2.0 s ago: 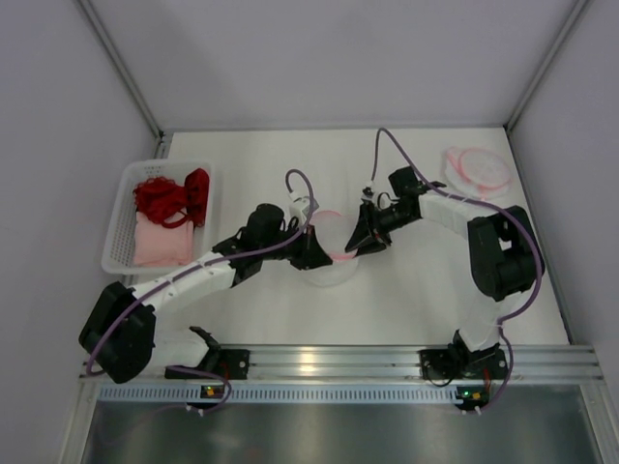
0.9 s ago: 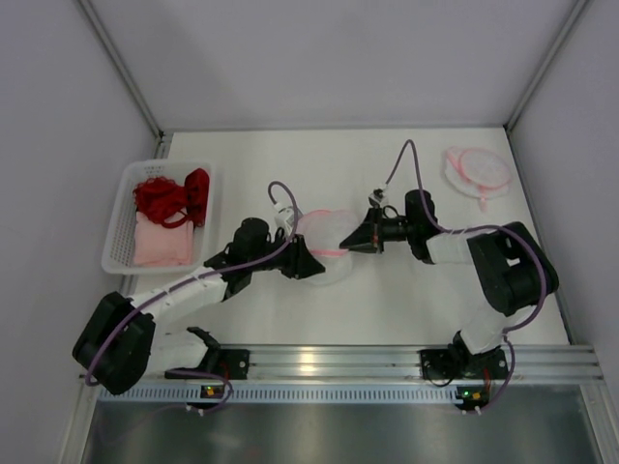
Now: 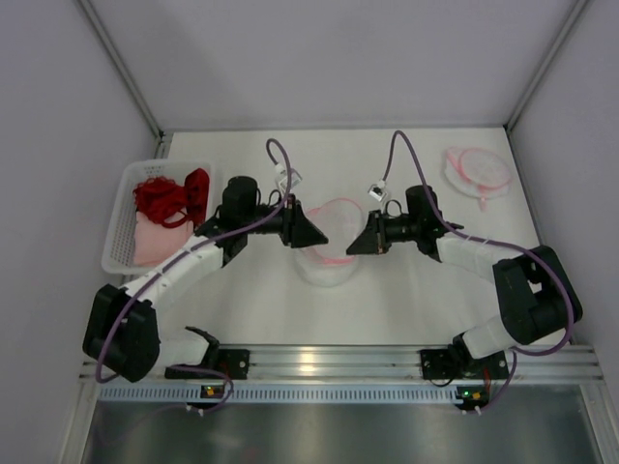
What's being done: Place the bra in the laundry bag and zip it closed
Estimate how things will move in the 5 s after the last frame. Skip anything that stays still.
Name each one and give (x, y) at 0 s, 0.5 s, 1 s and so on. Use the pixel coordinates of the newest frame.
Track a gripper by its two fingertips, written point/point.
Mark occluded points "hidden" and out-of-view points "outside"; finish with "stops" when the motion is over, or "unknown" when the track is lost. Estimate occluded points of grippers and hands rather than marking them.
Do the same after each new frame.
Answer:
robot's left gripper: (324, 236)/(328, 240) (320, 241)/(325, 248) (318, 247)/(324, 254) (321, 252)/(323, 255) (321, 253)/(323, 255) (320, 256)/(322, 259) (318, 261)/(323, 265) (317, 264)/(322, 266) (325, 256)/(330, 256) (327, 258)/(329, 258) (325, 261)/(325, 261)
robot's right gripper: (347, 251)/(347, 251) (343, 245)/(343, 245) (342, 244)/(342, 244) (342, 244)/(342, 244) (341, 243)/(341, 243) stops

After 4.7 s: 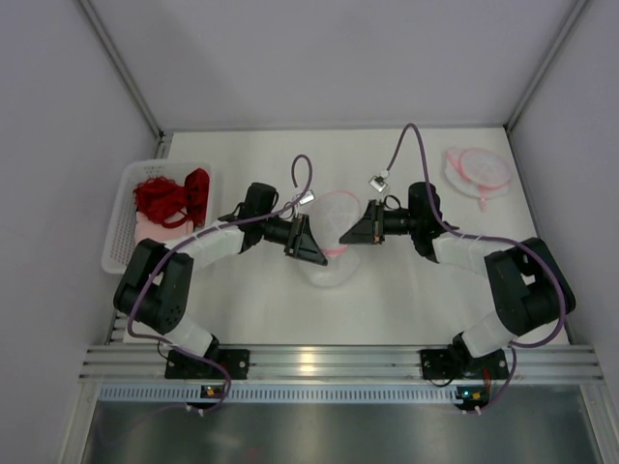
robot's left gripper: (326, 262)/(327, 262) (324, 259)/(325, 259) (325, 256)/(326, 256) (323, 258)/(323, 258) (311, 261)/(311, 261) (318, 258)/(318, 258) (337, 259)/(337, 259) (325, 266)/(325, 266) (322, 263)/(322, 263) (341, 259)/(341, 259) (346, 257)/(346, 257)
robot's right gripper: (339, 239)/(339, 239) (339, 240)/(340, 240) (340, 241)/(340, 241) (340, 242)/(340, 242) (341, 236)/(342, 235) (353, 227)/(363, 228) (347, 244)/(353, 246) (348, 232)/(348, 232) (343, 212)/(352, 211) (360, 216)/(375, 216) (353, 245)/(355, 245)

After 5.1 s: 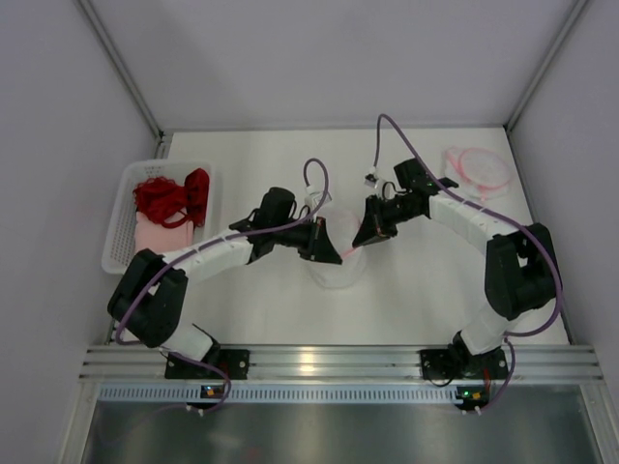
white mesh laundry bag with pink trim: (337, 248) (334, 242) (338, 240) (339, 239) stops
robot's left gripper: (342, 261)/(342, 261) (315, 268)/(315, 268) (326, 262)/(326, 262) (348, 260)/(348, 260) (337, 267)/(337, 267) (325, 265)/(325, 265) (339, 246)/(339, 246) (345, 243)/(345, 243) (333, 256)/(333, 256) (336, 250)/(336, 250) (342, 248)/(342, 248)
robot's right gripper: (354, 245)/(354, 245) (355, 227)/(355, 228) (355, 213)/(367, 214) (352, 242)/(363, 245) (354, 239)/(354, 239) (354, 219)/(364, 222) (356, 216)/(367, 220) (350, 228)/(351, 228) (358, 222)/(358, 222) (357, 224)/(369, 228) (350, 236)/(354, 238)

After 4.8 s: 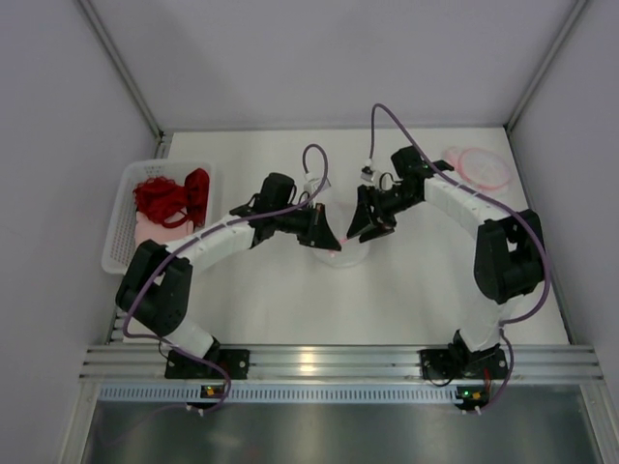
white mesh laundry bag with pink trim: (339, 235) (338, 234) (339, 223) (342, 206) (351, 155) (352, 147) stops
white mesh laundry bag with pink trim: (478, 173) (478, 173) (478, 173) (478, 173) (478, 173) (478, 173) (478, 173) (478, 173) (476, 173) (438, 198) (399, 226)
robot's left gripper: (341, 248)/(341, 248) (330, 256)/(330, 256) (318, 249)/(318, 249) (311, 237)/(323, 240) (294, 217)/(311, 221) (232, 204)/(257, 207) (209, 205)/(240, 212) (219, 188)/(244, 200) (220, 185)/(245, 192) (226, 206)/(249, 214) (231, 206)/(252, 213)
robot's right gripper: (348, 237)/(359, 240) (353, 233)/(353, 233) (354, 229)/(354, 229) (358, 202)/(358, 202) (361, 155)/(366, 157) (385, 165)/(405, 168) (437, 192)/(467, 183) (463, 156)/(497, 148) (455, 172)/(482, 170) (414, 217)/(429, 213) (418, 195)/(432, 192)

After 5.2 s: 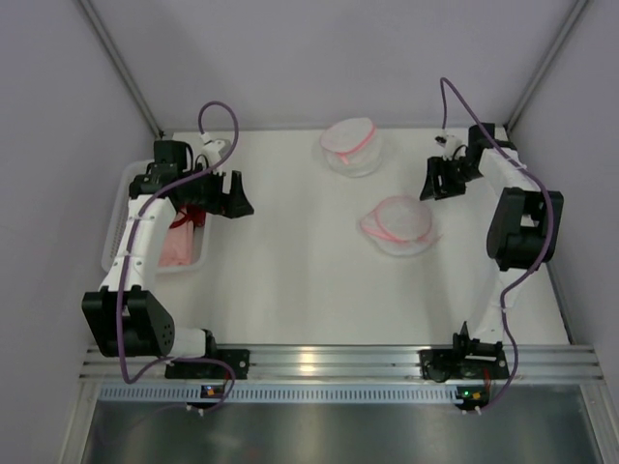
white mesh laundry bag with pink trim: (399, 226) (399, 226) (394, 229) (392, 238) (395, 263) (398, 266) (399, 266) (399, 263) (400, 261) (400, 249) (398, 221)
robot's left gripper: (231, 204)/(253, 210) (229, 202)/(252, 208) (230, 202)/(252, 207) (231, 201)/(253, 207) (237, 211)/(257, 217) (255, 219)/(271, 226) (294, 249)/(309, 255) (337, 262)/(352, 260) (368, 274)/(381, 272) (374, 267)/(374, 267) (347, 209)/(347, 209)
robot's right gripper: (421, 199)/(434, 198) (414, 201)/(423, 206) (411, 206)/(411, 206) (407, 216)/(407, 216) (391, 272)/(393, 264) (384, 197)/(393, 190) (396, 210)/(403, 203) (402, 226)/(403, 224) (408, 205)/(408, 205) (422, 220)/(422, 220) (456, 208)/(456, 208)

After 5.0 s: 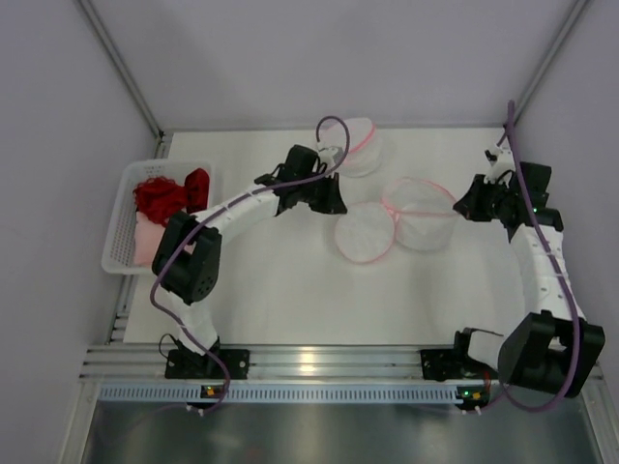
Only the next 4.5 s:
white mesh laundry bag with pink trim: (398, 220) (384, 236) (379, 230) (377, 226) (379, 225) (393, 220) (423, 214) (433, 213) stops
robot's left gripper: (347, 213)/(347, 213) (339, 229)/(339, 229) (346, 199)/(347, 200) (331, 192)/(338, 198) (312, 183)/(325, 191) (220, 165)/(236, 164) (185, 182)/(203, 180) (180, 191)/(197, 189) (197, 192)/(208, 187) (206, 187)/(206, 187)
robot's right gripper: (456, 206)/(456, 206) (439, 239)/(450, 240) (436, 195)/(454, 194) (413, 212)/(427, 211) (413, 213)/(415, 213) (438, 195)/(438, 195) (466, 188)/(473, 186) (449, 185)/(483, 178) (443, 177)/(477, 171) (441, 178)/(475, 173)

